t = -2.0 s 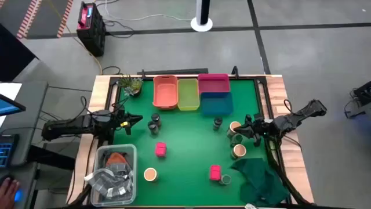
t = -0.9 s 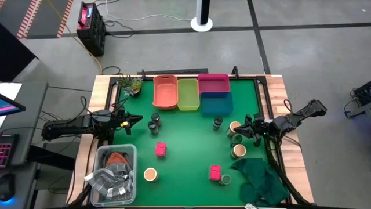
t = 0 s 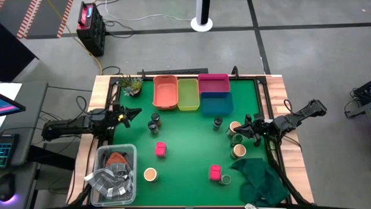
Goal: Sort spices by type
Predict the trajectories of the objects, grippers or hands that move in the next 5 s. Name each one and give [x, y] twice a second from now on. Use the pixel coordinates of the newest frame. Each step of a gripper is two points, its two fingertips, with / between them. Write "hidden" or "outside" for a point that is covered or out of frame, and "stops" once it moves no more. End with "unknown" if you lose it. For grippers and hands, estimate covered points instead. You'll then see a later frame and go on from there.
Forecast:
robot's left gripper: [142, 109]/[142, 109] [141, 108]/[141, 107] [136, 93]/[136, 93] [141, 91]/[144, 93] [137, 90]/[143, 95] [138, 91]/[143, 96] stops
robot's right gripper: [234, 130]/[234, 129] [234, 130]/[234, 129] [244, 114]/[243, 113] [234, 108]/[234, 107] [213, 120]/[216, 110] [215, 126]/[219, 113] [217, 128]/[221, 116] [215, 131]/[219, 121] [211, 131]/[215, 121] [212, 133]/[215, 125] [210, 128]/[211, 120]

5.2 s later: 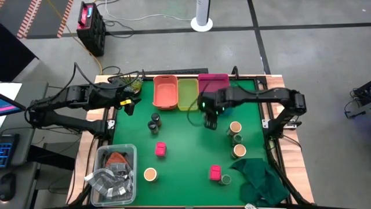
red spice jar with black lid: [157, 120] [157, 120] [157, 120] [157, 120] [157, 120] [157, 120] [157, 120] [160, 118] [163, 115] [172, 108] [187, 94]
robot's left gripper: [135, 93]/[141, 98] [140, 94]/[146, 100] [145, 90]/[152, 95] [143, 86]/[151, 90] [147, 93]/[154, 97] [155, 109]/[162, 113] [152, 112]/[162, 119] [154, 116]/[162, 124] [156, 117]/[160, 122] [168, 106]/[172, 112] [182, 87]/[186, 92]
robot's right gripper: [207, 117]/[209, 110] [211, 89]/[216, 84] [219, 82]/[224, 78] [214, 87]/[220, 81] [215, 76]/[223, 68] [210, 73]/[218, 64] [205, 77]/[213, 68] [205, 77]/[213, 67] [206, 75]/[214, 66] [211, 75]/[219, 66] [218, 81]/[227, 74]

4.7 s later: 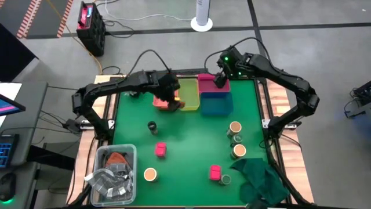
red spice jar with black lid: [179, 103] [192, 89] [204, 81] [199, 83] [197, 84] [196, 84] [195, 84] [196, 84] [203, 85] [210, 87] [208, 84]
robot's left gripper: [175, 97]/[179, 102] [190, 84]/[194, 88] [201, 78]/[204, 83] [196, 82]/[199, 88] [193, 82]/[196, 87] [192, 80]/[195, 85] [192, 81]/[196, 86] [192, 80]/[195, 85] [188, 69]/[194, 79] [190, 68]/[195, 78] [202, 83]/[204, 94]
robot's right gripper: [216, 79]/[224, 71] [221, 84]/[231, 77] [224, 96]/[234, 91] [216, 104]/[223, 94] [201, 95]/[207, 83] [193, 91]/[199, 79] [188, 88]/[195, 77] [190, 85]/[194, 79] [199, 86]/[204, 79] [205, 88]/[210, 83] [212, 79]/[216, 74]

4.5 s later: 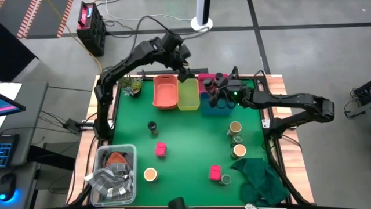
red spice jar with black lid: [210, 87] [208, 84] [206, 80] [204, 80] [202, 84] [200, 88] [198, 92] [196, 96] [202, 88] [208, 80] [207, 81]
robot's left gripper: [190, 68]/[195, 78] [202, 83]/[204, 94] [207, 85]/[209, 95] [206, 81]/[208, 88] [204, 85]/[205, 91] [199, 90]/[200, 96] [197, 93]/[197, 100] [195, 96]/[195, 103] [192, 87]/[195, 97] [180, 78]/[186, 89] [175, 80]/[181, 92]
robot's right gripper: [205, 88]/[210, 83] [212, 79]/[216, 74] [204, 77]/[208, 73] [204, 80]/[208, 75] [203, 81]/[209, 74] [204, 83]/[209, 76] [198, 93]/[203, 85] [194, 96]/[198, 89] [195, 92]/[199, 86] [204, 78]/[209, 73] [201, 80]/[206, 75]

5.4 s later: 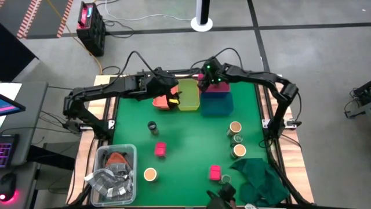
olive-green spice jar with black lid: [153, 128] [153, 128] [153, 128] [153, 128] [153, 128] [153, 128] [154, 126] [162, 122] [168, 117] [166, 113] [169, 109]
robot's left gripper: [174, 79]/[181, 91] [168, 89]/[174, 100] [163, 102]/[170, 111] [155, 113]/[161, 123] [149, 121]/[155, 132] [151, 125]/[154, 132] [154, 119]/[156, 126] [161, 118]/[162, 125] [171, 112]/[171, 120] [167, 110]/[167, 118] [162, 107]/[162, 114]
robot's right gripper: [200, 82]/[205, 77] [202, 83]/[208, 78] [202, 82]/[209, 75] [194, 71]/[202, 63] [189, 80]/[197, 72] [187, 94]/[196, 86] [185, 101]/[194, 92] [172, 121]/[176, 110] [169, 119]/[173, 108] [175, 115]/[179, 103] [177, 117]/[182, 108]

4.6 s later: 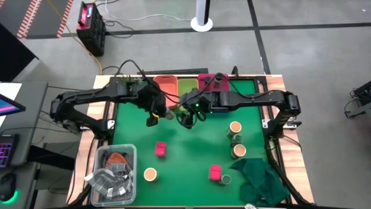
olive-green spice jar with black lid: [166, 113] [169, 108] [173, 104] [176, 100] [179, 97] [181, 93] [191, 86] [192, 80] [186, 79] [186, 79] [188, 90]
robot's left gripper: [165, 108]/[165, 116] [162, 106]/[163, 113] [168, 99]/[171, 104] [172, 95]/[176, 99] [176, 92]/[180, 96] [175, 91]/[180, 97] [165, 73]/[172, 81] [179, 89]/[182, 99] [178, 85]/[184, 96] [180, 81]/[187, 93] [169, 81]/[174, 92]
robot's right gripper: [176, 116]/[181, 105] [177, 117]/[181, 107] [177, 110]/[182, 98] [176, 105]/[181, 94] [177, 101]/[182, 90] [178, 97]/[182, 90] [195, 91]/[200, 85] [186, 87]/[190, 83] [181, 85]/[183, 83] [181, 85]/[183, 83] [187, 96]/[191, 90]

